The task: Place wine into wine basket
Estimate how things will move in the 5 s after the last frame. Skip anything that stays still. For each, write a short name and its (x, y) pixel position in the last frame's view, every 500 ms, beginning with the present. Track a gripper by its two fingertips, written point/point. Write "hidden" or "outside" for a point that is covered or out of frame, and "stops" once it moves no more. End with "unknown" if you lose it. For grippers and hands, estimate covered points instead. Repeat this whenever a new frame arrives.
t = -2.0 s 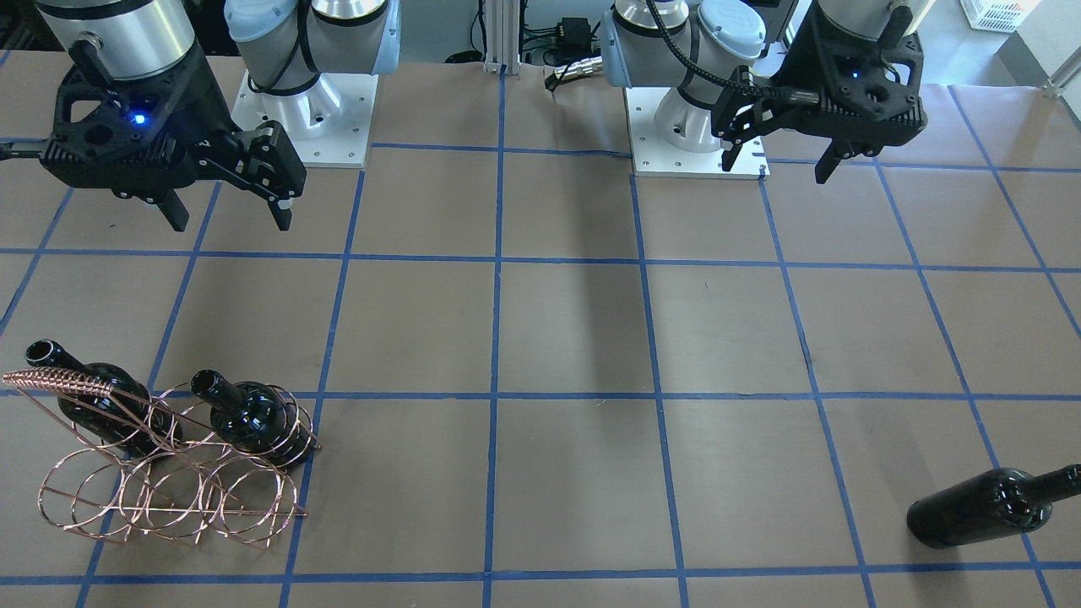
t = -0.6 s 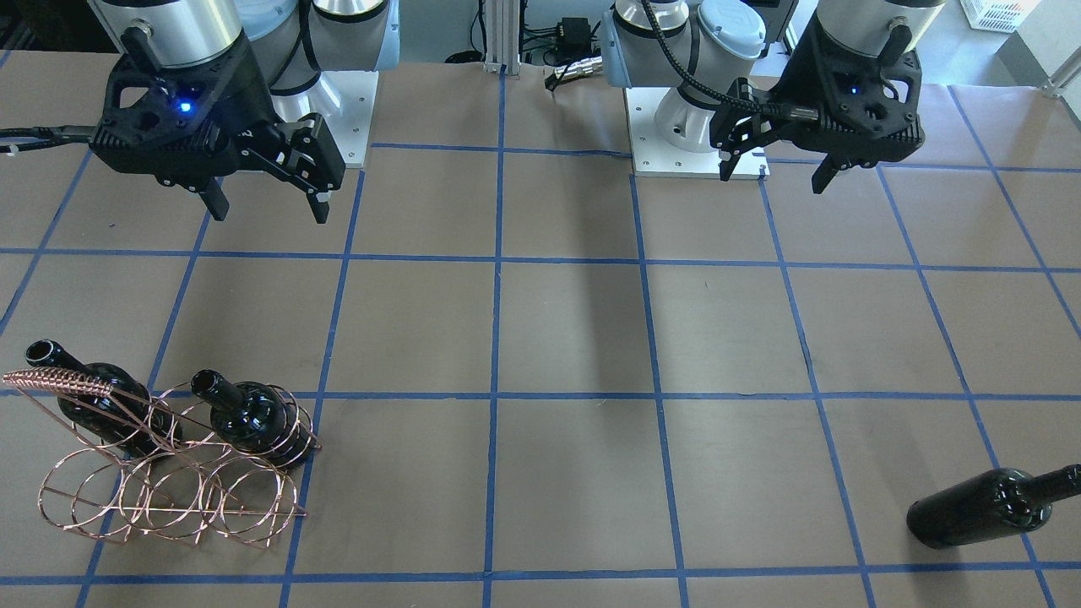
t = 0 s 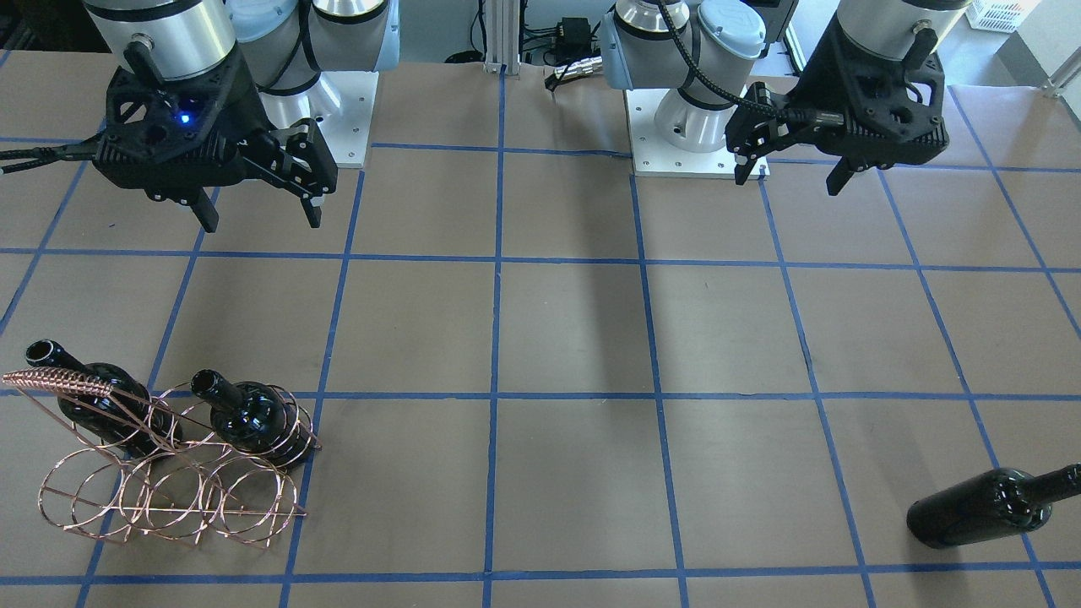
dark wine bottle: (991, 505) (991, 505) (991, 505) (991, 505) (991, 505) (991, 505) (991, 505) (991, 505) (991, 505) (973, 497) (940, 484)
robot's left gripper: (824, 189)/(740, 180) (865, 205)/(781, 200) (989, 255)/(897, 250) outside/(1036, 326) outside/(1052, 406) outside/(1034, 457) outside/(1026, 478) outside/(1022, 482) (1073, 491)/(1035, 488) (1070, 494)/(1038, 492) (1057, 489)/(1028, 486)

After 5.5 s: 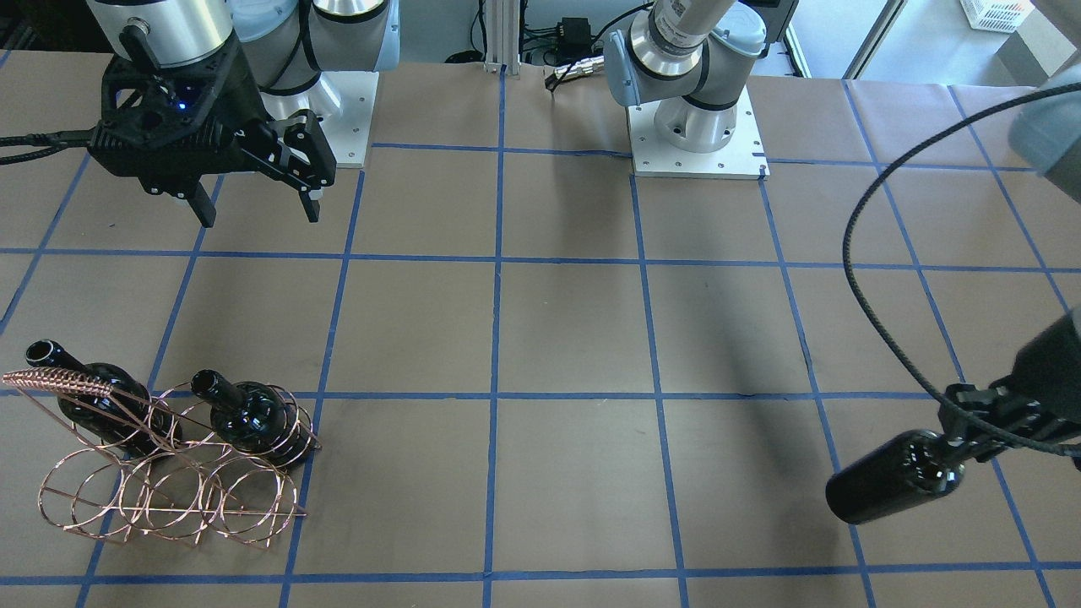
dark wine bottle: (909, 471) (801, 433) (693, 395) (604, 361) (594, 344) (591, 337) (586, 334) (581, 333) stops
robot's left gripper: (979, 454)/(949, 452) (828, 383)/(799, 383) (691, 329)/(663, 329) (632, 328)/(604, 327) (618, 315)/(592, 313) (615, 309)/(589, 307) (611, 313)/(585, 311) (606, 312)/(581, 310) (599, 311)/(573, 308) (598, 313)/(572, 310) (606, 308)/(563, 304)

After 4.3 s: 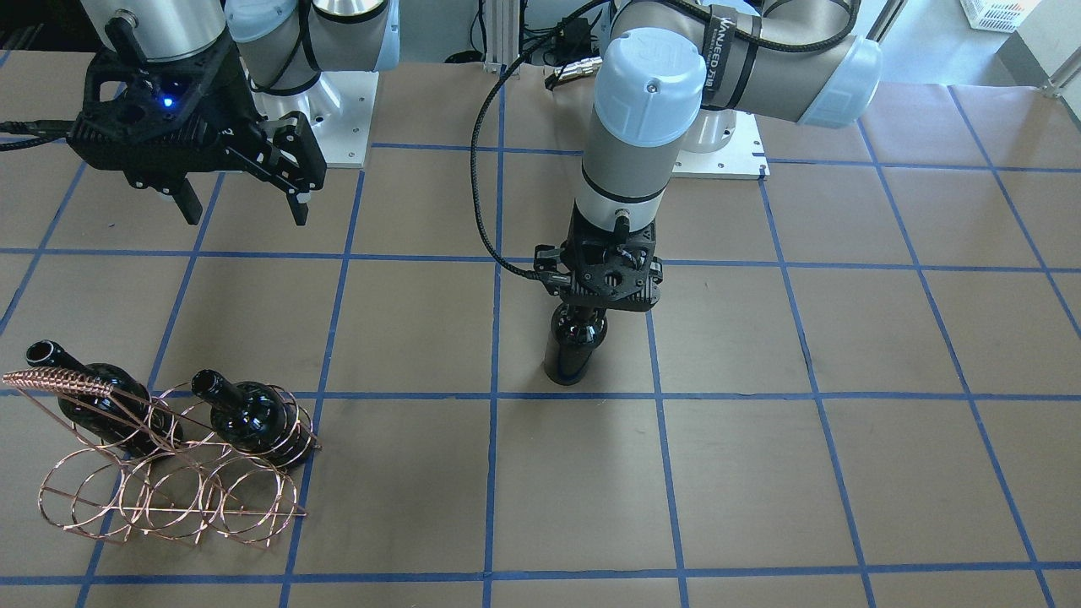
robot's left gripper: (598, 312)/(573, 310) (599, 313)/(571, 310) (619, 285)/(547, 277) (679, 274)/(599, 266) (816, 271)/(732, 263) (892, 249)/(806, 245) (896, 247)/(811, 244) (890, 246)/(806, 242) (882, 239)/(799, 235) stops
robot's right gripper: (299, 220)/(200, 218) (318, 222)/(222, 215) (321, 222)/(226, 214) (318, 221)/(223, 213) (356, 219)/(264, 210) (489, 243)/(407, 230) (587, 272)/(510, 255) (603, 295)/(529, 278) (606, 316)/(537, 304) (605, 311)/(544, 302) (603, 304)/(563, 298)

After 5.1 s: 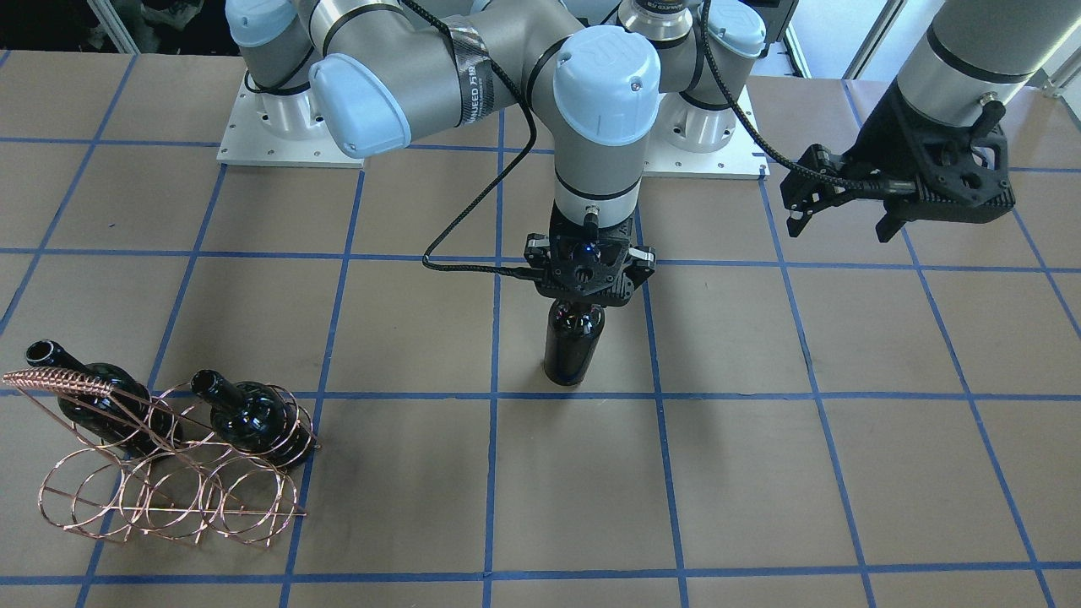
dark wine bottle: (573, 333) (500, 311) (427, 289) (354, 267) (191, 250) (131, 296) (116, 341) (128, 357) (140, 374) (152, 386) (164, 391)
robot's left gripper: (874, 236)/(793, 232) (872, 236)/(791, 232) (873, 236)/(792, 231) (872, 236)/(790, 231) (870, 235)/(789, 230) (861, 234)/(781, 228) (825, 223)/(744, 220) (789, 215)/(709, 215) (782, 217)/(703, 216) stops
robot's right gripper: (602, 304)/(564, 298) (589, 299)/(564, 296) (531, 276)/(504, 271) (361, 224)/(329, 220) (169, 189)/(132, 187) (78, 240)/(40, 240) (71, 292)/(33, 292) (80, 320)/(43, 321) (94, 327)/(58, 328) (109, 342)/(74, 345) (144, 364)/(113, 366)

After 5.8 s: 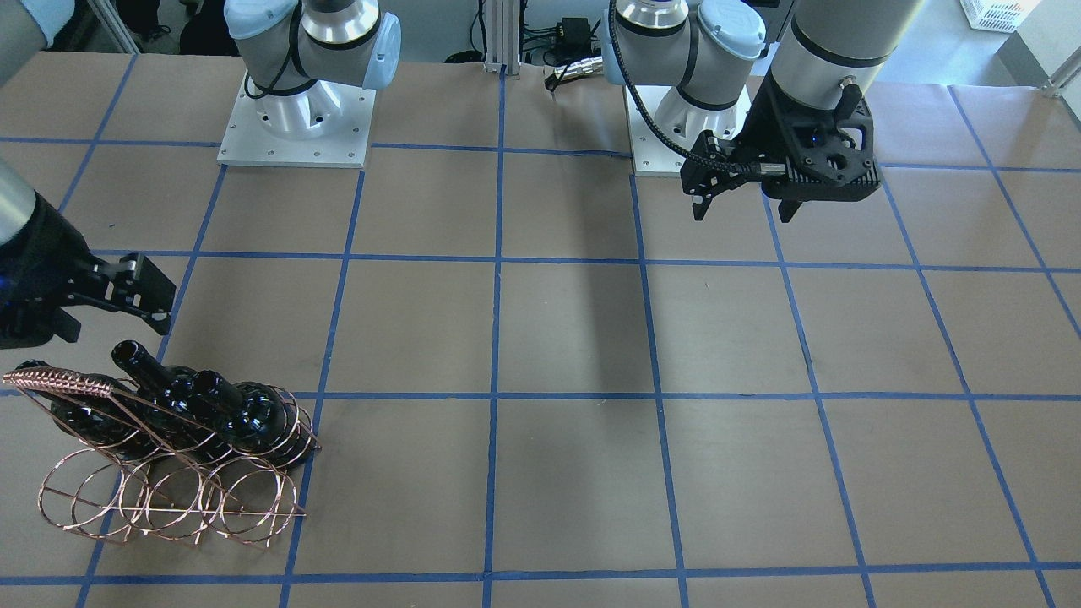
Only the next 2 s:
robot's right gripper: (156, 327)/(77, 332) (184, 193)/(82, 193) (266, 190)/(165, 185) (286, 227)/(187, 223) (296, 225)/(201, 220)

